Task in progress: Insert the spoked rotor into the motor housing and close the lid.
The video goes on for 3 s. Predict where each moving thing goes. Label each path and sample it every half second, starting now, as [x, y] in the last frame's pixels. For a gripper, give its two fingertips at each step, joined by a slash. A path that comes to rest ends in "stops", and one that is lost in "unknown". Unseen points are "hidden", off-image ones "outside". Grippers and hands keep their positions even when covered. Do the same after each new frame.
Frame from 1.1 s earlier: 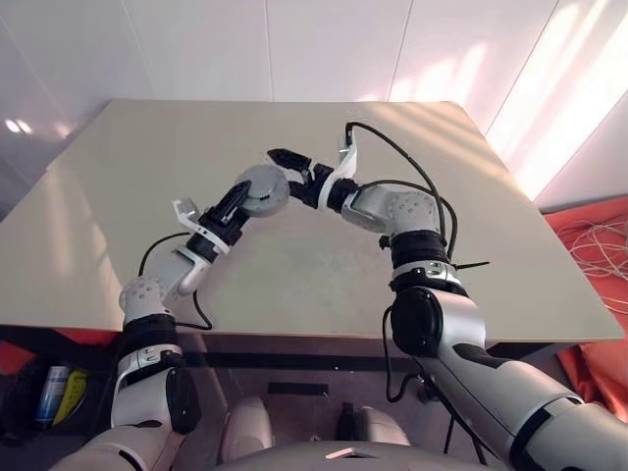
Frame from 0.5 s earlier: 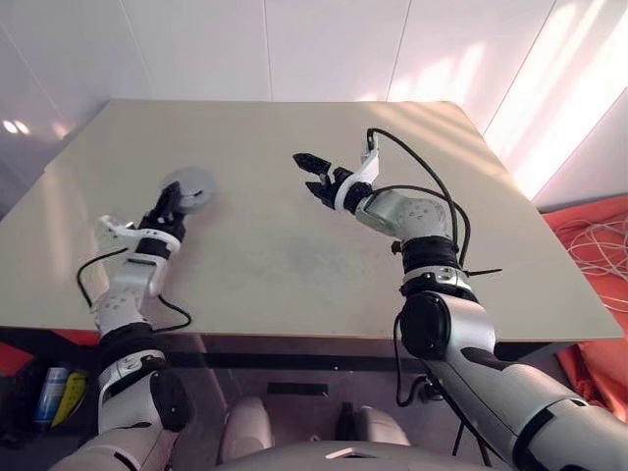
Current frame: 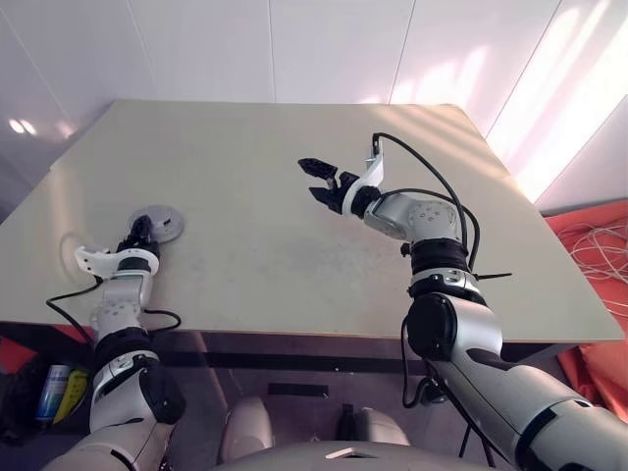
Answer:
left gripper: [145, 215]/[147, 230] [129, 204]/[132, 231] [115, 175]/[119, 202] [239, 195]/[223, 199] [300, 230]/[275, 214] [306, 237]/[279, 218] [309, 243]/[282, 224]
right gripper: [297, 161]/[308, 187] [296, 163]/[308, 189] [295, 166]/[309, 189] [342, 182]/[363, 179] [355, 220]/[375, 201] stops

